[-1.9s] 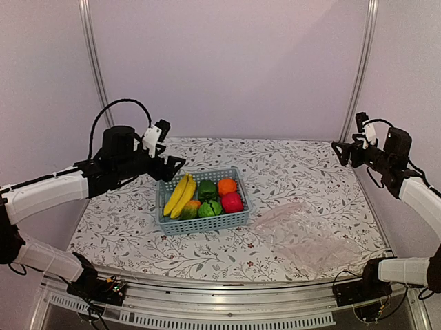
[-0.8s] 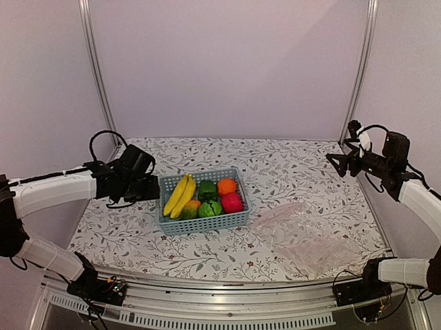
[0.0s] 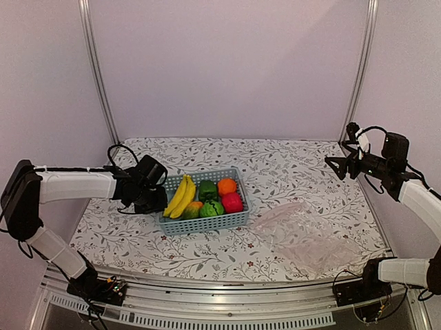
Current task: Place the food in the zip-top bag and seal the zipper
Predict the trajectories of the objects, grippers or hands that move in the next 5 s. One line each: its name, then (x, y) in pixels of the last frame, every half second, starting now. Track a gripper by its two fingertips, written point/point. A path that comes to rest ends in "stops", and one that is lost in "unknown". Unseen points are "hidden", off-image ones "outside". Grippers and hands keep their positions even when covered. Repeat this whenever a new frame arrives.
blue plastic basket: (203, 201) (218, 183) (227, 171) stops
clear zip-top bag: (305, 237) (305, 237) (305, 237) (305, 237) (305, 237) (305, 237) (305, 237) (295, 231) (238, 172) (260, 171) (271, 169)
small striped watermelon: (212, 210) (226, 190) (235, 177) (236, 175) (236, 175) hidden hidden (236, 175) stops
red apple: (232, 204) (245, 185) (253, 173) stops
yellow bananas: (181, 197) (199, 176) (210, 163) stops
green bell pepper: (207, 190) (226, 173) (236, 162) stops
orange: (227, 187) (242, 170) (252, 160) stops
green-orange mango: (192, 211) (208, 189) (218, 176) (220, 174) (220, 174) hidden (220, 174) hidden (220, 174) stops
robot's left gripper: (158, 207)/(163, 206) (175, 184)/(178, 184) (187, 165)/(198, 164) (201, 140)/(217, 140) (237, 202)/(253, 207) (256, 215)/(269, 217) (267, 219)/(274, 219) (263, 213)/(264, 213) (224, 159)/(224, 159) (262, 197)/(262, 197) (284, 187)/(284, 187)
robot's right gripper: (327, 159)/(343, 144) (326, 160)/(342, 144) (326, 160)/(342, 145) (325, 162)/(341, 146) (324, 167)/(338, 151) (324, 167)/(338, 151) (324, 166)/(338, 150) (324, 165)/(338, 149) (330, 124)/(335, 110) (312, 144)/(309, 139) (309, 162)/(310, 161)

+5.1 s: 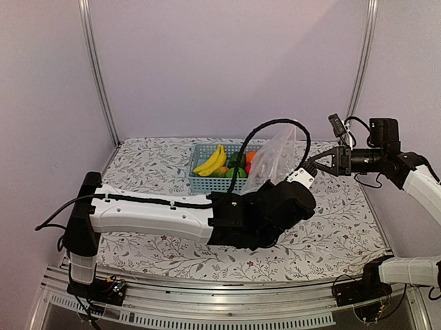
clear zip-top bag: (271, 168) (276, 174) (277, 176) (277, 178) (280, 176) (280, 178) (255, 180) (141, 143) (159, 189) (164, 179) (168, 177)
robot's left gripper: (284, 187)/(285, 187) (292, 197)/(292, 197) (292, 195)/(299, 202) (271, 181)/(295, 195) (267, 153)/(295, 159) (261, 161)/(271, 163) (230, 158)/(230, 158) (108, 121)/(108, 121) (162, 175)/(162, 175) (157, 173)/(157, 173) (163, 171)/(163, 171)
robot's right gripper: (309, 162)/(310, 161) (302, 157)/(303, 158) (301, 156)/(301, 156) (302, 154)/(302, 154) (300, 146)/(300, 146) (299, 147)/(299, 147) (302, 128)/(301, 130) (300, 129)/(299, 128) (279, 167)/(283, 159) (264, 167)/(267, 162) (262, 175)/(264, 171)

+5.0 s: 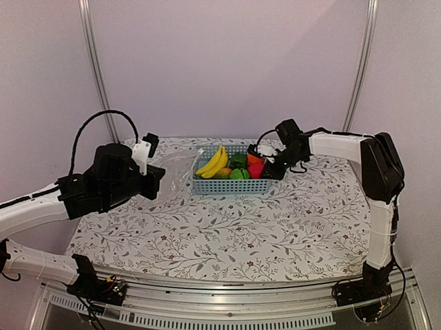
blue plastic basket: (232, 171) (258, 197) (259, 199) (260, 198) (265, 197) (276, 195) (288, 194) (296, 193) stops
clear zip-top bag: (169, 177) (169, 175) (168, 175) (170, 180) (172, 182) (185, 185) (197, 187) (205, 188) (204, 188) (205, 186) (208, 182)
small striped watermelon: (240, 177) (247, 204) (247, 206) (248, 206) (254, 204) (264, 201) (274, 199) (281, 197) (281, 197) (277, 183) (269, 158)
red apple: (257, 172) (264, 217) (265, 219) (266, 218) (272, 216) (279, 214) (286, 212) (291, 211) stops
yellow bananas: (214, 163) (246, 178) (249, 180) (250, 180) (256, 178) (269, 177) (282, 175) (291, 174) stops
green bell pepper: (238, 162) (269, 196) (271, 198) (272, 197) (277, 197) (288, 197) (298, 197) (305, 197) stops
orange: (255, 159) (287, 205) (286, 208) (287, 208) (291, 207) (301, 208) (310, 208) (316, 208) stops
green-orange mango: (223, 175) (240, 194) (242, 195) (243, 195) (248, 193) (260, 191) (273, 188) (280, 186) stops
robot's left gripper: (163, 171)/(163, 171) (162, 170)/(162, 170) (159, 170)/(160, 170) (149, 168)/(149, 168) (137, 153)/(137, 153) (173, 173)/(174, 173) (204, 187)/(204, 187) (210, 184)/(211, 184) (209, 184)/(209, 185) (205, 182)/(205, 182) (205, 179)/(205, 179)
robot's right gripper: (262, 177)/(264, 173) (255, 222)/(255, 216) (262, 204)/(264, 195) (279, 175)/(287, 167) (292, 177)/(294, 176) (316, 186)/(321, 185) (313, 173)/(322, 167) (287, 196)/(296, 184) (279, 200)/(289, 187) (278, 201)/(287, 190) (282, 176)/(290, 164)

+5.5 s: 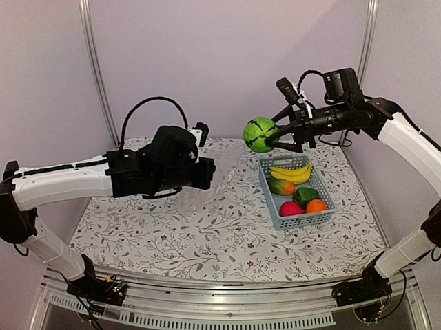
clear zip-top bag: (211, 177) (231, 181) (228, 182) (212, 182) (211, 184) (209, 184) (212, 181) (217, 178) (222, 175) (195, 158) (171, 144)
small striped watermelon: (261, 135) (241, 139) (235, 149) (237, 162) (232, 171) (223, 178) (204, 198) (201, 210) (217, 210) (190, 191) (165, 174)
robot's left gripper: (213, 168)/(213, 168) (225, 156)/(225, 156) (223, 163)/(223, 163) (221, 159)/(221, 159) (224, 158)/(224, 158) (220, 157)/(221, 156) (216, 161)/(217, 161) (215, 157)/(215, 157) (208, 161)/(213, 162) (198, 161)/(198, 161) (153, 130)/(153, 130)
robot's right gripper: (266, 143)/(266, 128) (241, 145)/(239, 131) (239, 160)/(243, 148) (238, 169)/(245, 156) (229, 181)/(237, 165) (229, 181)/(237, 161) (245, 180)/(248, 154) (245, 201)/(239, 170) (235, 201)/(230, 175) (234, 197)/(230, 170) (281, 158)/(285, 135)

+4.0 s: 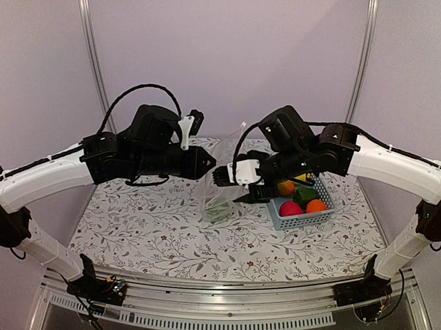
clear zip-top bag: (222, 175) (195, 158) (171, 144) (190, 176) (206, 173) (214, 173) (214, 172) (218, 168) (226, 165) (234, 163) (228, 162)
small striped watermelon: (217, 210) (191, 191) (165, 174) (164, 192) (178, 183) (183, 181) (184, 182) (191, 182) (203, 185) (219, 188) (217, 188)
red apple: (291, 211) (291, 211) (291, 211) (291, 211) (291, 211) (292, 212) (292, 207) (285, 171) (273, 139) (250, 134) (236, 155)
robot's left gripper: (209, 162)/(214, 162) (200, 163)/(200, 163) (150, 129)/(151, 129) (191, 164)/(192, 165) (205, 158)/(205, 158) (208, 171)/(209, 171) (207, 167)/(207, 167) (205, 164)/(205, 164) (228, 146)/(228, 146) (226, 141)/(227, 141) (220, 142)/(220, 142)
robot's right gripper: (235, 201)/(230, 176) (233, 198)/(229, 171) (279, 155)/(284, 132) (290, 186)/(297, 170) (287, 202)/(294, 188) (287, 214)/(295, 200) (287, 215)/(295, 204) (285, 183)/(292, 171) (273, 136)/(276, 122) (245, 133)/(249, 119) (236, 130)/(246, 111)

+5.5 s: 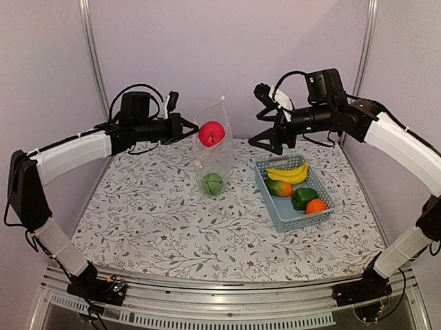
clear zip-top bag: (213, 148) (211, 148) (205, 140) (208, 152) (206, 155) (206, 158) (208, 157) stops
small striped watermelon: (213, 184) (211, 183) (197, 178) (200, 187) (199, 192) (200, 199) (203, 197) stops
red apple: (212, 134) (207, 138) (203, 158) (210, 172) (208, 176) (205, 181) (209, 179) (210, 175) stops
robot's left gripper: (197, 129)/(198, 129) (196, 123)/(196, 123) (199, 110)/(199, 109) (199, 127)/(200, 127) (195, 133)/(195, 133) (196, 127)/(196, 127) (198, 128)/(198, 128) (199, 130)/(199, 130) (199, 131)/(200, 131) stops
robot's right gripper: (250, 142)/(257, 118) (286, 153)/(294, 131) (292, 169)/(300, 147) (293, 170)/(302, 149) (291, 175)/(301, 157) (292, 182)/(301, 166) (285, 184)/(292, 172) (278, 187)/(285, 175) (277, 194)/(283, 183) (279, 195)/(286, 186) (270, 187)/(277, 179)

